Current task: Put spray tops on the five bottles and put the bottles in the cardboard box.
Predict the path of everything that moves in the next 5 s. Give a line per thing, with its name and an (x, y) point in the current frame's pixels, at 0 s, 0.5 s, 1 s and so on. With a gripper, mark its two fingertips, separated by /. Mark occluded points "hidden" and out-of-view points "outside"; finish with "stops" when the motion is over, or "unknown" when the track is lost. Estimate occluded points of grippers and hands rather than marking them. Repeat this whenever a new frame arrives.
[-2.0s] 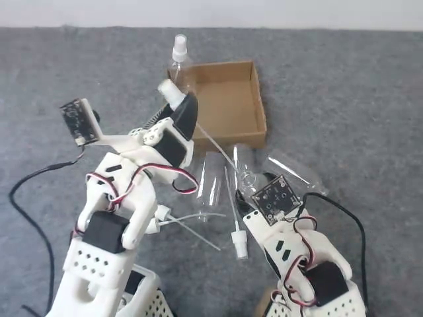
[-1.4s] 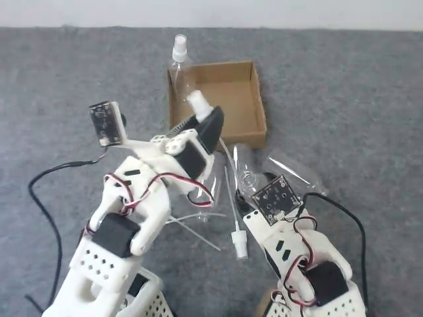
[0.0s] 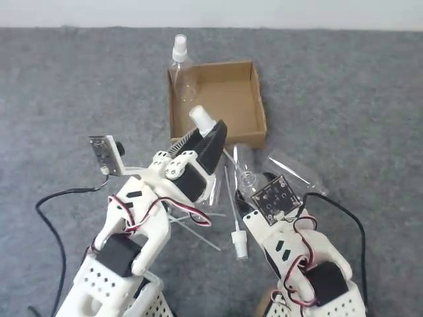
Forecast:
white spray top with tube: (213, 135) (215, 141) (227, 154) (239, 166) (243, 171) (244, 172) (246, 171) (248, 170) (249, 170) stops
left gripper: (210, 123)/(222, 120) (211, 130)/(224, 127) (225, 144)/(238, 142) (238, 158)/(251, 157) (242, 164)/(255, 165) (243, 166)/(257, 169) (237, 162)/(258, 167) (227, 156)/(258, 162) (219, 146)/(257, 153) (226, 144)/(242, 147) (229, 147)/(240, 150)

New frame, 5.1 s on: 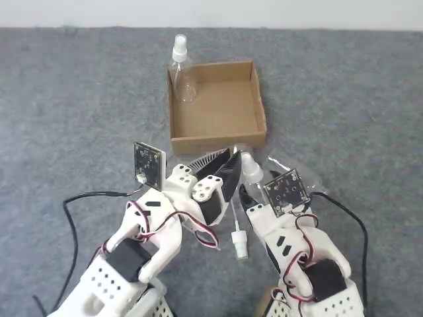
white spray top with tube: (252, 172) (251, 169) (243, 171) (249, 184) (253, 185) (255, 183) (256, 181) (257, 179) (247, 156) (231, 129) (211, 103)
clear plastic bottle: (260, 188) (259, 186) (252, 188) (252, 188) (254, 187) (255, 186) (256, 183) (258, 181) (247, 160) (232, 135) (213, 111)
left gripper: (229, 147)/(240, 151) (214, 140)/(224, 142) (211, 139)/(221, 141) (230, 151)/(239, 155) (213, 145)/(222, 147) (187, 139)/(196, 139) (161, 139)/(168, 139) (136, 140)/(141, 139) (127, 138)/(132, 138) (121, 137)/(125, 137) (110, 137)/(115, 137)
right gripper: (241, 184)/(270, 170) (240, 182)/(269, 168) (232, 184)/(260, 167) (231, 186)/(256, 168) (232, 185)/(258, 168) (234, 183)/(260, 166) (234, 178)/(262, 161) (235, 174)/(263, 156) (224, 157)/(253, 135) (208, 134)/(237, 112) (188, 107)/(217, 88)

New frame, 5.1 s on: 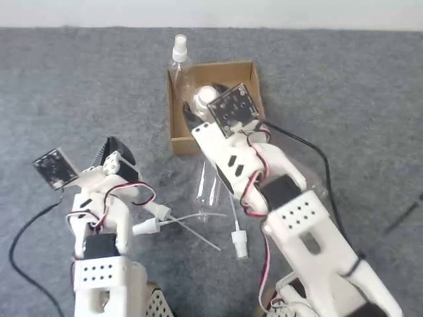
white spray top with tube: (208, 98) (192, 87) (180, 78) (180, 77) (180, 76) stops
clear plastic bottle: (209, 106) (195, 99) (184, 93) (184, 95) (184, 96) (185, 97) stops
left gripper: (108, 137)/(113, 137) (107, 137)/(112, 136) (106, 137)/(111, 136) (106, 137)/(111, 136) (106, 137)/(111, 136) (106, 137)/(111, 136) (106, 137)/(111, 136) (106, 137)/(111, 136) (104, 137)/(109, 136) (99, 138)/(103, 137) (95, 139)/(100, 138)
right gripper: (184, 102)/(213, 84) (173, 95)/(202, 78) (163, 90)/(193, 74) (164, 89)/(193, 75) (164, 88)/(194, 76) (166, 80)/(196, 75) (170, 76)/(200, 76) (176, 91)/(206, 85) (181, 101)/(212, 92) (191, 107)/(221, 95) (204, 114)/(233, 101)

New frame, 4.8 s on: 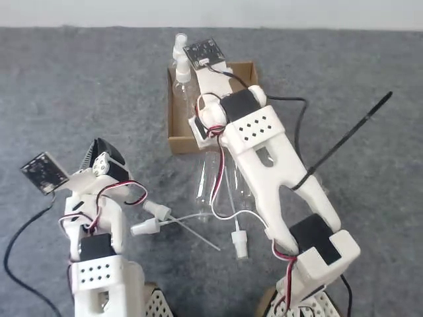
clear plastic bottle: (295, 172) (295, 172) (295, 172) (295, 172) hidden hidden (305, 176) (297, 178) (301, 174) (308, 175) (313, 175)
right gripper: (197, 111)/(227, 97) (218, 123)/(248, 110) (261, 140)/(292, 128) (273, 174)/(304, 152) (277, 182)/(308, 159) (282, 183)/(314, 161) (285, 178)/(318, 168) (286, 168)/(316, 174) (290, 162)/(309, 184) (301, 161)/(316, 185) (310, 160)/(321, 186)

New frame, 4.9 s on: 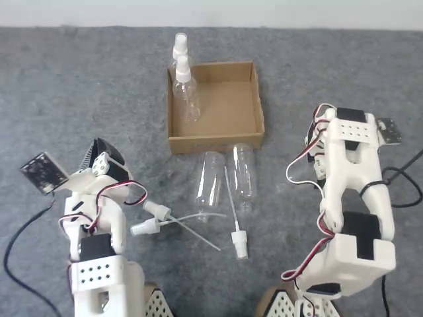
right gripper: (310, 160)/(322, 186) (308, 162)/(320, 186) (309, 166)/(323, 182) (313, 168)/(337, 177) (311, 166)/(352, 170) (314, 171)/(350, 165) (317, 175)/(348, 160) (319, 180)/(345, 156) (315, 185)/(335, 158) (310, 191)/(324, 161) (307, 197)/(317, 164)

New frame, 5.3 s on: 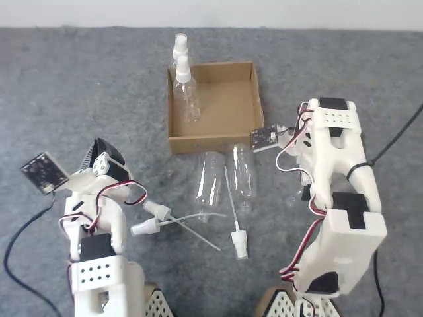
clear plastic bottle: (318, 185) (321, 192) (324, 205) (321, 210) (321, 211) hidden (312, 212) (306, 208) (300, 204) (298, 199) (296, 194)
right gripper: (307, 200)/(319, 170) (311, 201)/(320, 176) (314, 215)/(321, 190) (314, 223)/(318, 197) (314, 228)/(318, 200) (312, 229)/(320, 203) (305, 225)/(321, 202) (296, 219)/(316, 197) (290, 213)/(311, 193) (288, 209)/(309, 188) (286, 204)/(307, 183)

